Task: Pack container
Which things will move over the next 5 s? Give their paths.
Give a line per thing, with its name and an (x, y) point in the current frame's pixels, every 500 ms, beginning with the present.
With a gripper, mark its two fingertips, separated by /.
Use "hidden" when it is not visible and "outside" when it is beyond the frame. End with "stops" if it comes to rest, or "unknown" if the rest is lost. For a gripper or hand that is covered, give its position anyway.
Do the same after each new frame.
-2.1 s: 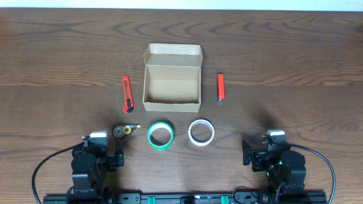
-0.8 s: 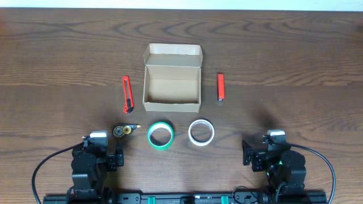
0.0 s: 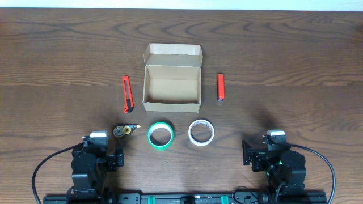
small red stapler: (221, 87) (221, 87) (221, 87) (221, 87) (221, 87) (221, 87) (221, 87) (221, 87) (223, 89) (220, 90) (206, 88)
robot's right gripper: (244, 142)/(271, 139) (244, 138)/(271, 135) (245, 106)/(274, 103) (220, 74)/(247, 74) (217, 79)/(243, 81) (217, 82)/(239, 88) (214, 86)/(235, 92) (216, 89)/(228, 93) (219, 92)/(222, 92) (222, 97)/(225, 98) (204, 91)/(208, 90)

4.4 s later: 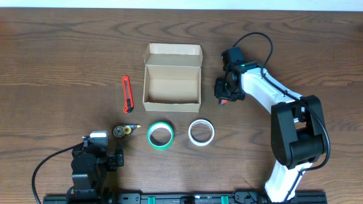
small red stapler: (224, 90) (210, 88) (196, 86) (184, 85) (179, 88) (174, 92) stops
robot's right gripper: (221, 96)/(224, 97) (212, 90)/(216, 90) (188, 91)/(191, 89) (184, 92)/(187, 91) (179, 95)/(182, 93) (176, 96)/(179, 94) (173, 95)/(179, 91) (169, 85)/(182, 76) (191, 105)/(219, 93) (208, 139)/(236, 137) (202, 134)/(228, 138)

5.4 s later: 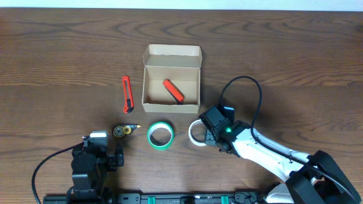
white tape roll: (201, 133) (205, 135) (205, 138) (206, 137) (195, 116) (183, 95) (180, 91) (180, 94) stops
robot's right gripper: (209, 135)/(225, 138) (216, 137)/(216, 137) (217, 142)/(217, 142) (217, 137)/(217, 137) (204, 97)/(204, 97) (191, 82)/(191, 82) (189, 85)/(191, 84) (185, 87)/(195, 82) (184, 77)/(196, 70) (196, 92)/(218, 81) (186, 125)/(207, 115)

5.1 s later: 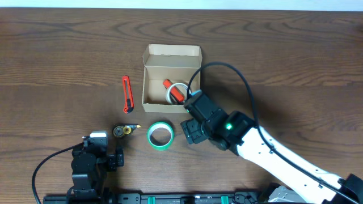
green tape roll: (161, 135) (161, 135) (161, 135) (161, 135) (161, 145) (157, 152) (162, 111) (163, 94) (161, 85) (159, 76) (158, 84)
robot's right gripper: (186, 129)/(206, 120) (175, 136)/(195, 130) (164, 143)/(184, 137) (162, 140)/(181, 134) (172, 140)/(173, 139) (169, 150)/(169, 150) (170, 100)/(170, 100) (171, 82)/(171, 82) (169, 76)/(169, 76) (168, 66)/(168, 66) (166, 74)/(166, 74)

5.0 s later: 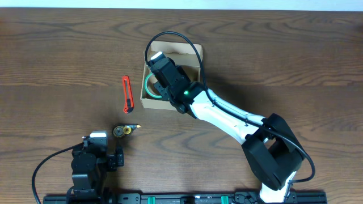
green tape roll: (158, 84) (157, 86) (159, 90) (161, 93) (163, 93) stops
robot's right gripper: (166, 74)/(166, 74) (162, 80)/(168, 75) (162, 86)/(172, 78) (164, 88)/(179, 77) (160, 76)/(184, 61) (138, 111)/(160, 90) (135, 125)/(159, 106) (181, 131)/(211, 112) (222, 156)/(248, 138) (227, 149)/(256, 134) (228, 148)/(257, 134)

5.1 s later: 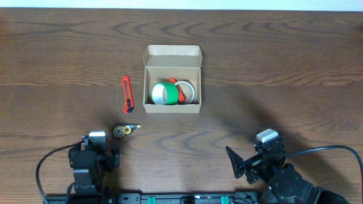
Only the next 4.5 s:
robot's left gripper: (82, 143)/(111, 142) (83, 119)/(112, 121) (104, 84)/(131, 90) (115, 82)/(139, 84) (114, 97)/(136, 92) (112, 102)/(135, 98) (114, 102)/(137, 99) (120, 103)/(136, 100) (124, 102)/(131, 101) (124, 100)/(129, 99)

